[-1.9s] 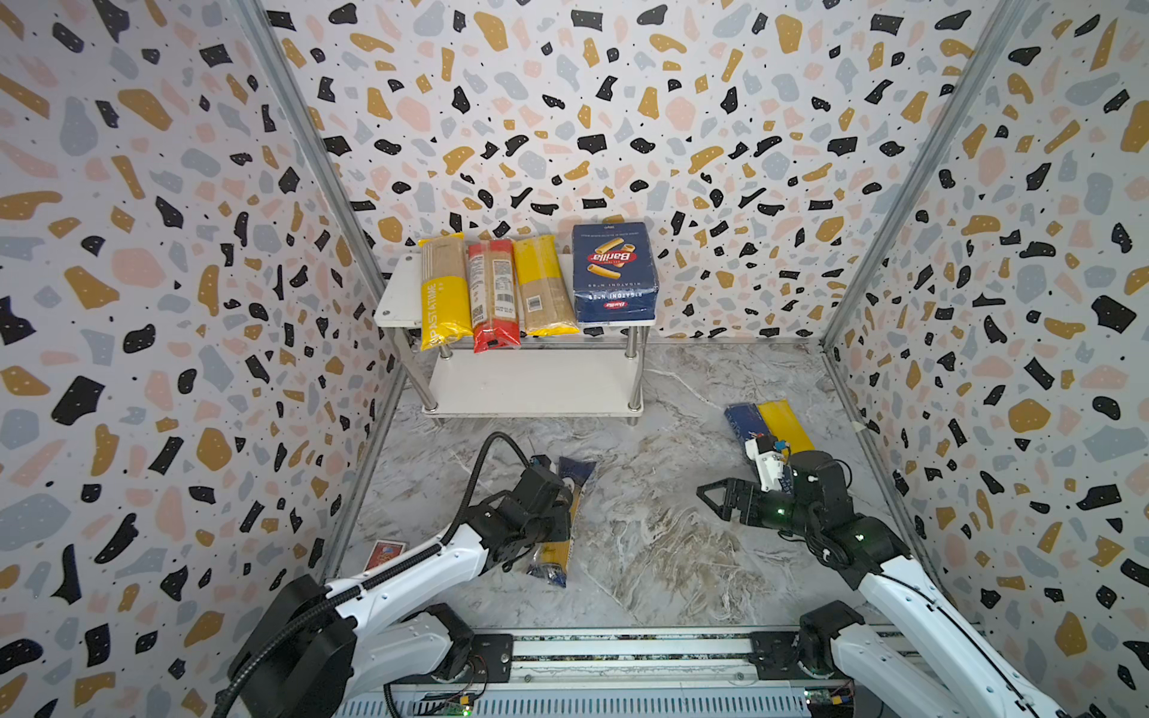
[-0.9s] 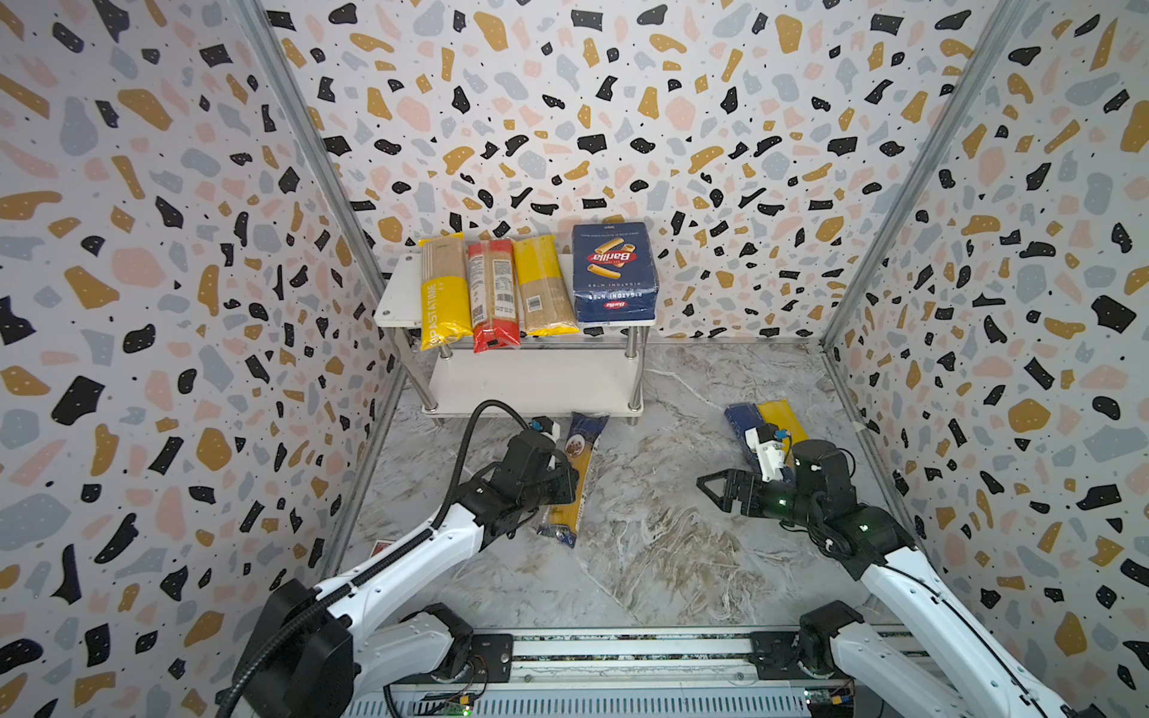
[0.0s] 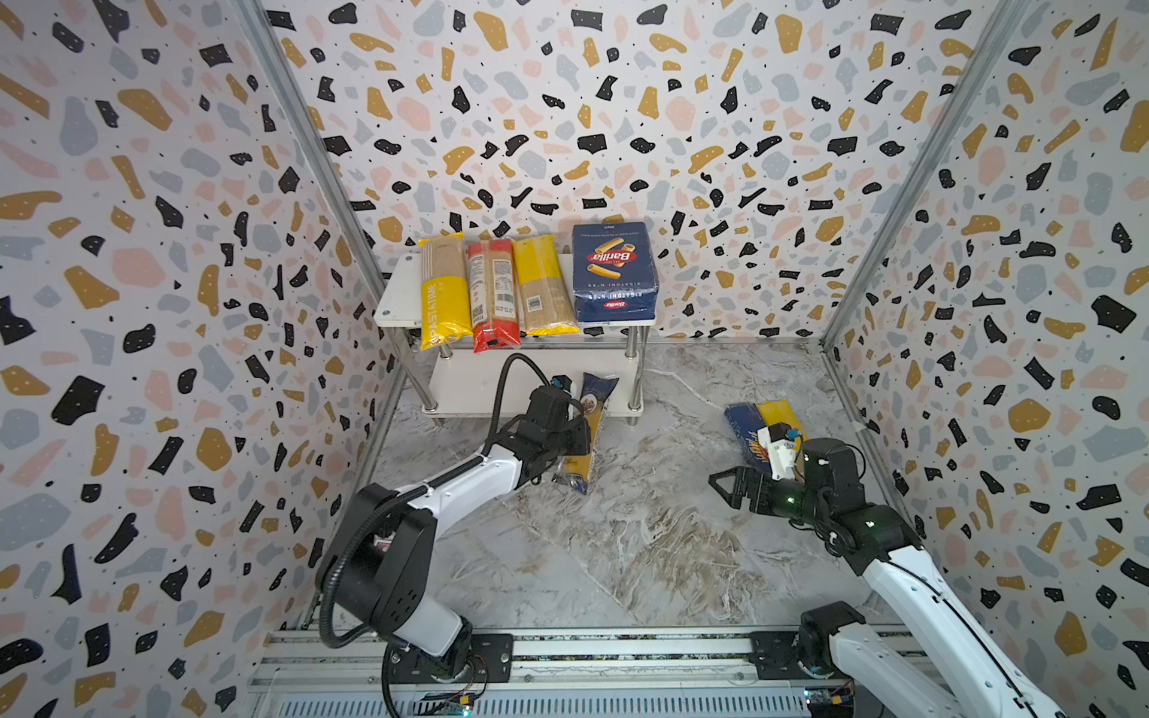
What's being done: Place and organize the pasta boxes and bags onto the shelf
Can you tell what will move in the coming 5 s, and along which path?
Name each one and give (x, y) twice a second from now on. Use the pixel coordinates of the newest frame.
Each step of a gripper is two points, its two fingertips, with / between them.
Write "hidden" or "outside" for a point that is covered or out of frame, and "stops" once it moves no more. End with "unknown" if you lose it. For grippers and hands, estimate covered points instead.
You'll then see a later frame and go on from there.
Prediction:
blue and yellow spaghetti bag: (585, 433) (590, 418) (596, 402) (598, 392) stops
robot's left gripper: (583, 427)/(588, 427) (589, 414)/(594, 414) (593, 397)/(598, 397) (594, 387)/(599, 387) (595, 383)/(599, 383) (596, 376)/(600, 375) (585, 372)/(610, 369) (574, 388)/(604, 385) (570, 406)/(600, 403) (551, 432)/(587, 431) (557, 459)/(596, 464)
robot's right gripper: (711, 479)/(744, 486) (718, 477)/(752, 485) (722, 476)/(755, 485) (722, 475)/(755, 485) (722, 475)/(755, 485) (725, 474)/(757, 484) (725, 473)/(758, 483) (727, 473)/(761, 483) (732, 472)/(766, 482) (734, 470)/(770, 483) (745, 451)/(788, 466)

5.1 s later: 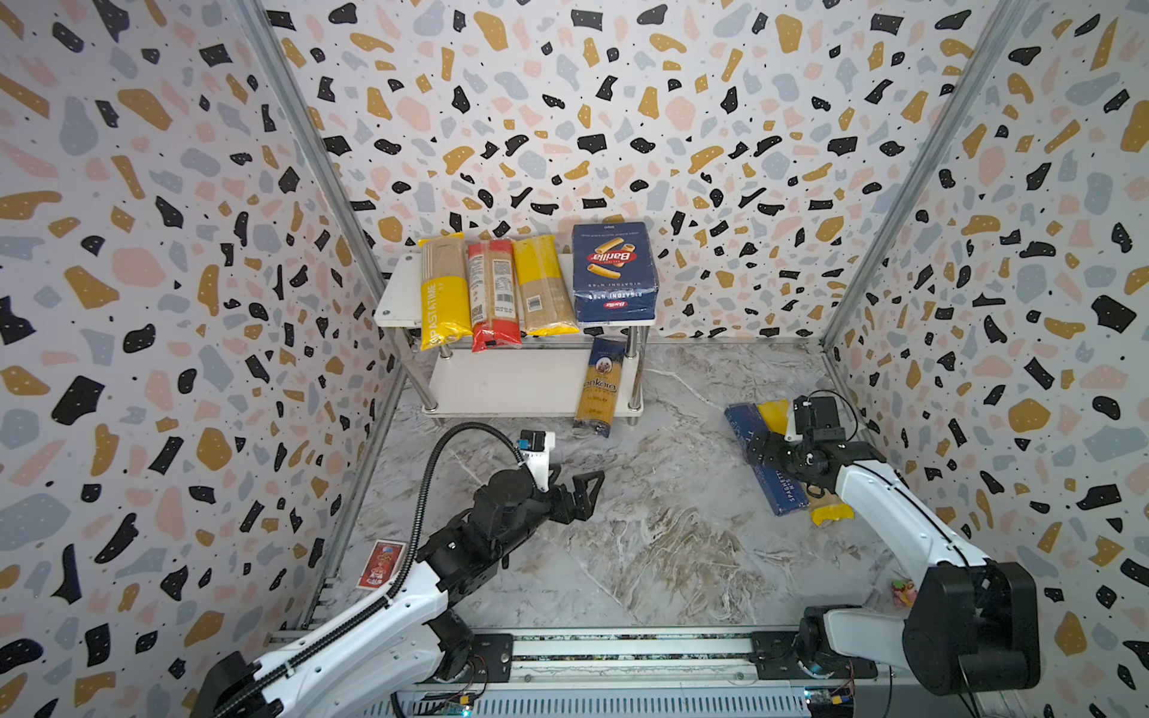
slim blue Barilla spaghetti box: (767, 458) (767, 458) (767, 458) (767, 458) (767, 458) (766, 458) (759, 458) (743, 460) (734, 471) (725, 482) (718, 490)
robot's left gripper: (562, 466)/(600, 472) (549, 482)/(591, 486) (549, 484)/(591, 489) (549, 484)/(591, 489) (549, 482)/(591, 487) (549, 482)/(591, 487) (550, 481)/(591, 486) (546, 482)/(588, 487) (529, 466)/(574, 462) (516, 467)/(562, 458) (501, 461)/(549, 449)
robot's right gripper: (750, 448)/(793, 464) (748, 469)/(790, 483) (748, 469)/(791, 483) (752, 465)/(795, 478) (753, 463)/(796, 476) (753, 467)/(796, 479) (735, 476)/(778, 485) (720, 484)/(759, 489) (728, 484)/(748, 488) (718, 512)/(735, 515) (712, 519)/(727, 522)

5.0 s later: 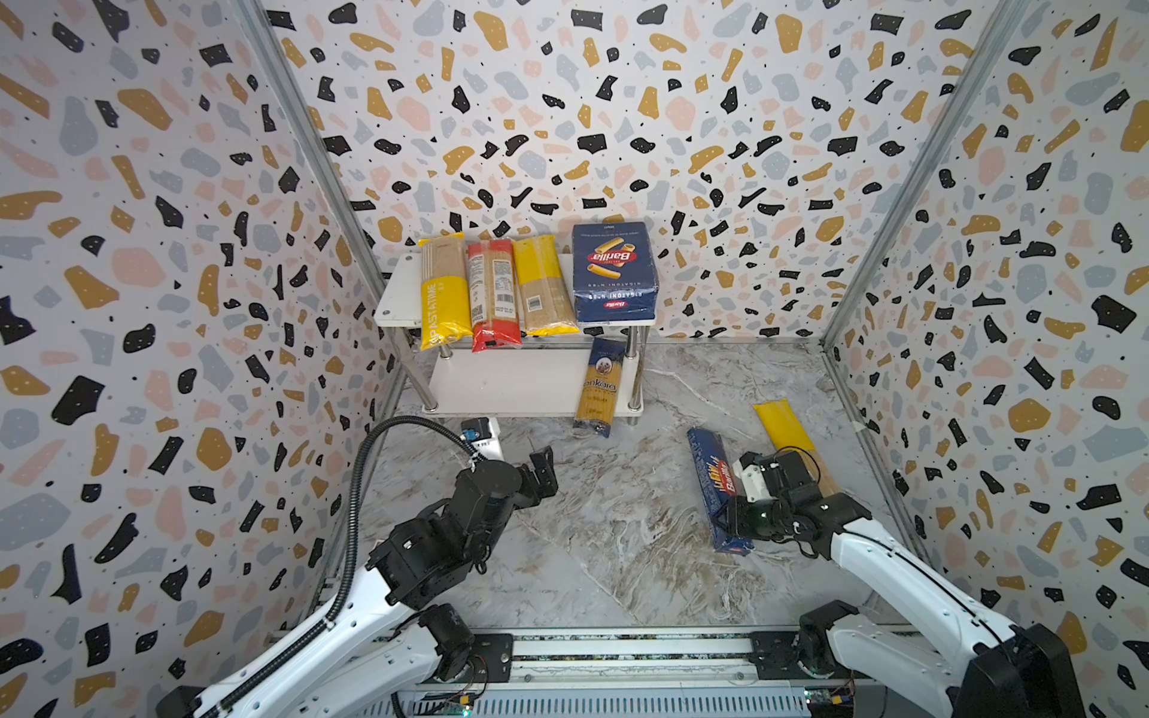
slim blue Barilla spaghetti box: (718, 490) (688, 488) (656, 481) (613, 454) (574, 426) (544, 402) (536, 393) (539, 384) (539, 377) (534, 380) (527, 388)
robot's left gripper: (501, 461)/(549, 449) (486, 472)/(535, 457) (483, 479)/(529, 462) (477, 479)/(522, 461) (469, 483)/(515, 465) (471, 485)/(516, 468) (467, 488)/(513, 471) (465, 489)/(510, 471) stops
robot's right gripper: (712, 519)/(727, 522) (696, 529)/(711, 529) (656, 515)/(670, 513) (610, 478)/(624, 476) (572, 459)/(584, 458) (544, 432)/(556, 431) (532, 422)/(543, 422) (534, 414)/(545, 415) (525, 387)/(536, 389) (531, 401)/(546, 404) (524, 379)/(542, 381)

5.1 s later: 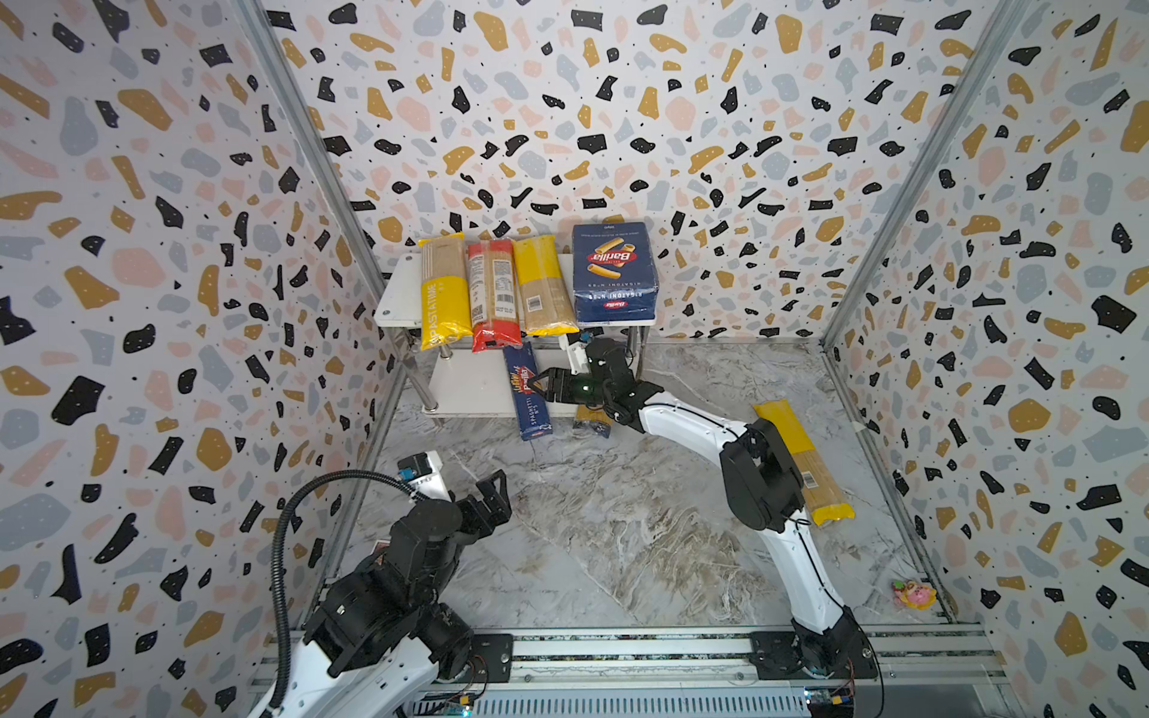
yellow spaghetti bag: (804, 461) (804, 461) (804, 461) (804, 461) (796, 459) (783, 456) (769, 453) (767, 452) (769, 450) (756, 457) (719, 476)
robot's left gripper: (459, 492)/(504, 474) (462, 491)/(507, 473) (515, 481)/(557, 469) (553, 481)/(595, 475) (573, 479)/(613, 476) (567, 477)/(607, 475) (562, 476)/(601, 474) (555, 477)/(595, 475) (550, 477)/(591, 475) (537, 480)/(579, 476) (508, 489)/(552, 480)
robot's right gripper: (526, 383)/(544, 385) (563, 433)/(585, 431) (695, 406)/(731, 419) (760, 419)/(798, 444) (810, 432)/(848, 462) (796, 446)/(830, 475) (747, 451)/(785, 471) (748, 444)/(788, 462) (752, 452)/(785, 467) (759, 461)/(770, 465) (715, 482)/(726, 484)

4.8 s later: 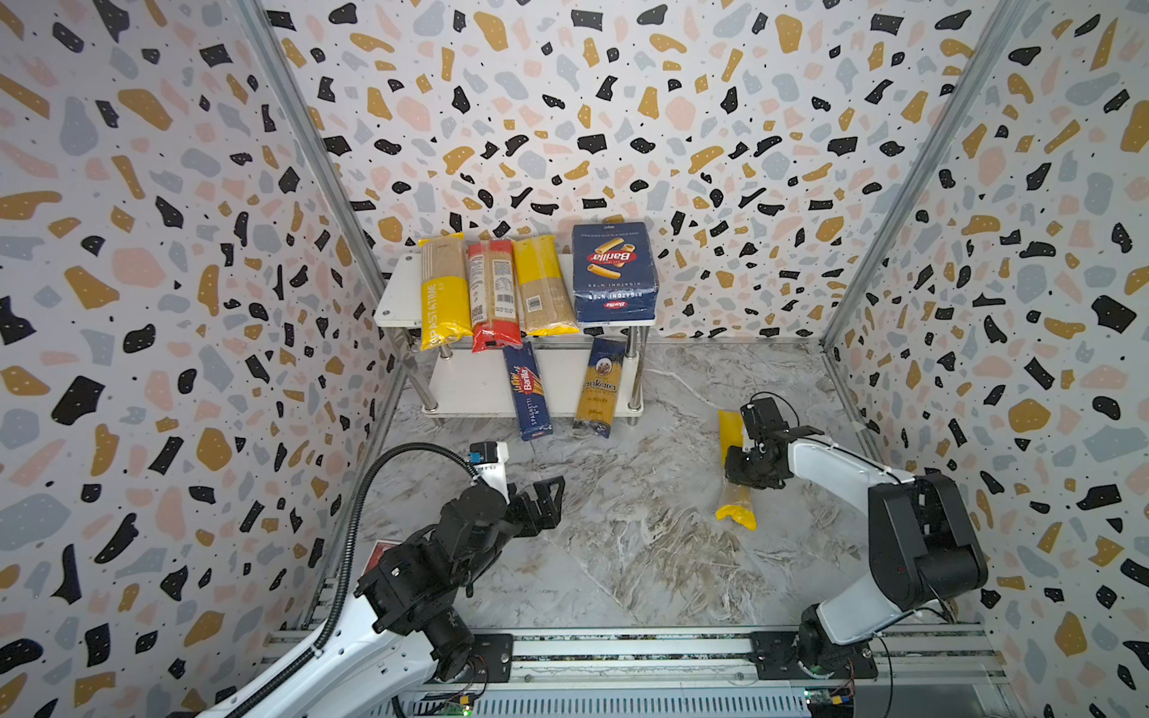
slim blue Barilla spaghetti box: (526, 390) (526, 390) (526, 390) (526, 390) (526, 390) (526, 390) (526, 390) (519, 391) (506, 393) stops
yellow spaghetti bag: (734, 468) (697, 488) (655, 490) (610, 466) (580, 421) (562, 394) (557, 388) (549, 386) (536, 393) stops
robot's left gripper: (520, 485)/(562, 479) (498, 489)/(541, 478) (484, 494)/(527, 479) (477, 493)/(520, 478) (479, 492)/(523, 476) (481, 487)/(527, 472) (481, 487)/(527, 471) (473, 490)/(518, 471) (466, 493)/(511, 474) stops
robot's right gripper: (730, 475)/(741, 478) (694, 491)/(705, 492) (656, 506)/(666, 505) (608, 479)/(617, 477) (573, 431)/(582, 431) (557, 396)/(564, 397) (551, 394)/(558, 396) (541, 393)/(547, 395) (525, 400)/(532, 403) (538, 400)/(544, 403) (537, 390)/(549, 394)

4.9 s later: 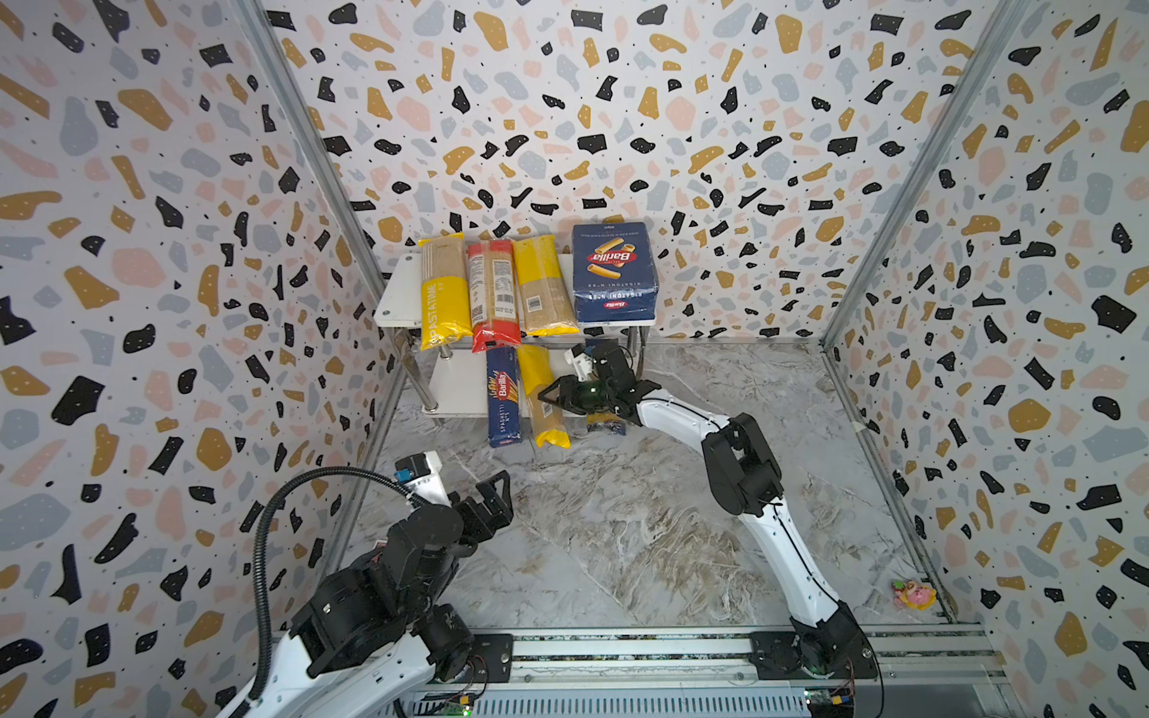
robot's left gripper: (464, 494)/(508, 475) (466, 494)/(510, 475) (470, 494)/(513, 476) (487, 484)/(535, 470) (486, 462)/(538, 457) (433, 473)/(484, 458) (422, 478)/(470, 462) (423, 461)/(470, 445) (425, 449)/(471, 435) stops
robot's right gripper: (538, 394)/(549, 399) (533, 377)/(545, 381) (551, 417)/(566, 418) (598, 458)/(628, 449) (678, 458)/(719, 449) (716, 457)/(762, 450) (751, 450)/(799, 454) (763, 453)/(810, 459) (756, 444)/(801, 446) stops

